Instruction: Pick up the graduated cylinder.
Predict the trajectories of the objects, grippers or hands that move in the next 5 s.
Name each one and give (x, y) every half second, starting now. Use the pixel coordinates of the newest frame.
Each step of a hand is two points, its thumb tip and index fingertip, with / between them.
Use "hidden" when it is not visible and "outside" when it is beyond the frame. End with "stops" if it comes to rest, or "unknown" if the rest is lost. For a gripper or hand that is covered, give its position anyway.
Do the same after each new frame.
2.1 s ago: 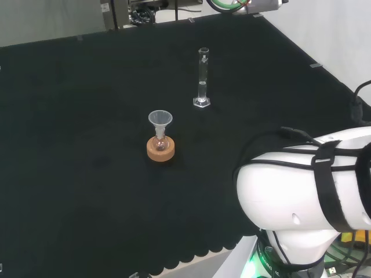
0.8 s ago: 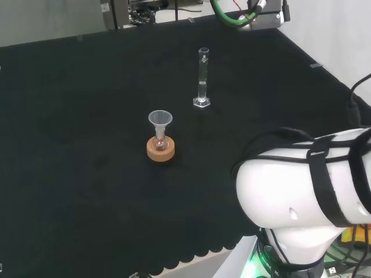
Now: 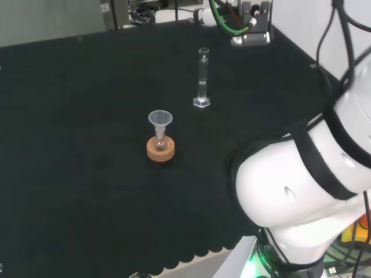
white and black robot hand: (190, 20)/(202, 2) (197, 20)/(211, 3) (209, 26)/(222, 7) (215, 30)/(227, 11) (217, 39)/(227, 19) (216, 57)/(222, 36) (214, 72)/(217, 51) (209, 74)/(208, 53) (204, 76)/(201, 54) (201, 79)/(197, 58) (200, 81)/(196, 60)

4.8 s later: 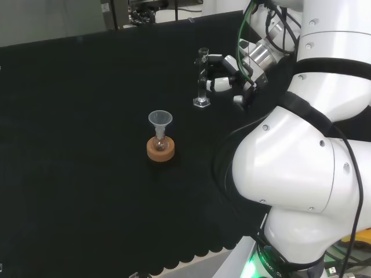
clear glass graduated cylinder: (202, 78) (202, 78) (202, 78) (202, 78) (202, 78) (202, 78) (203, 78) (205, 77) (205, 74) (208, 66) (211, 63)
white and black robot hand: (201, 81)/(196, 61) (199, 81)/(195, 59) (199, 81)/(195, 61) (199, 81)/(195, 63) (198, 81)/(193, 65) (196, 81)/(192, 68) (197, 80)/(194, 69) (197, 78)/(196, 70) (196, 75)/(197, 67) (198, 69)/(199, 61) (201, 67)/(201, 59)

